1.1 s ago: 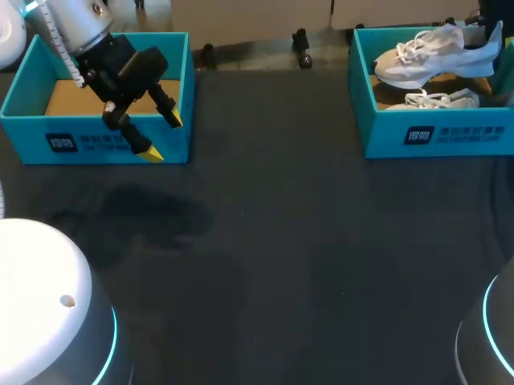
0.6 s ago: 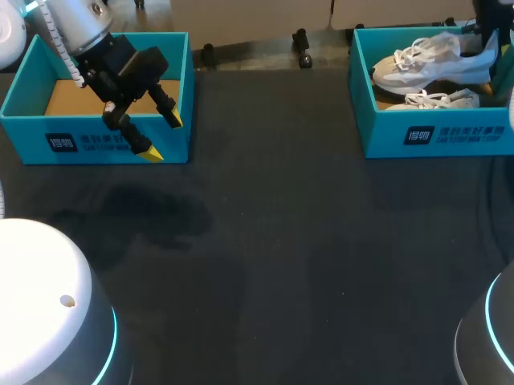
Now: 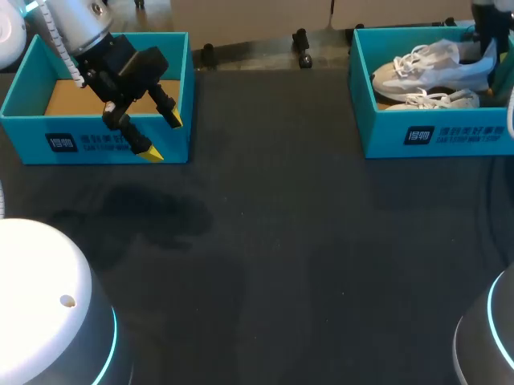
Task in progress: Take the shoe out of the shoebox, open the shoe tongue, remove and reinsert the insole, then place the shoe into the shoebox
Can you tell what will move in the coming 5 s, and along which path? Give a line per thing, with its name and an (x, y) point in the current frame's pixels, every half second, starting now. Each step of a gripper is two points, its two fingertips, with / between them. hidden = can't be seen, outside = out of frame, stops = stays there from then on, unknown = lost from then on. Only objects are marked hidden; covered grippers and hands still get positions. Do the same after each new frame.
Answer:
robot's right gripper: (494, 64)/(499, 62) (493, 70)/(499, 69) (493, 73)/(498, 72) (491, 73)/(501, 71) (491, 66)/(508, 63) (493, 57)/(507, 54) (494, 63)/(496, 63) (488, 60)/(490, 59) (485, 58)/(492, 57) (483, 49)/(500, 46) (476, 43)/(494, 40)

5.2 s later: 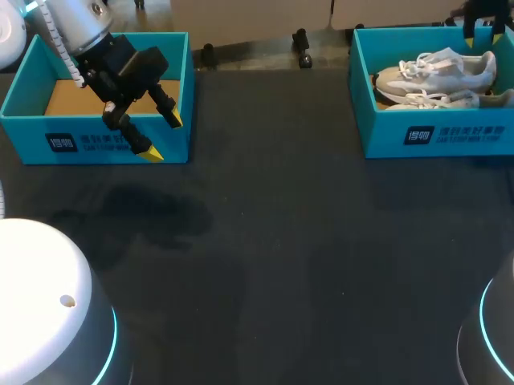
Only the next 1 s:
robot's left gripper: (176, 129)/(160, 159) (177, 110)/(173, 138) (160, 95)/(178, 115)
robot's right gripper: (472, 45)/(490, 42) (461, 48)/(486, 45) (452, 53)/(486, 49)

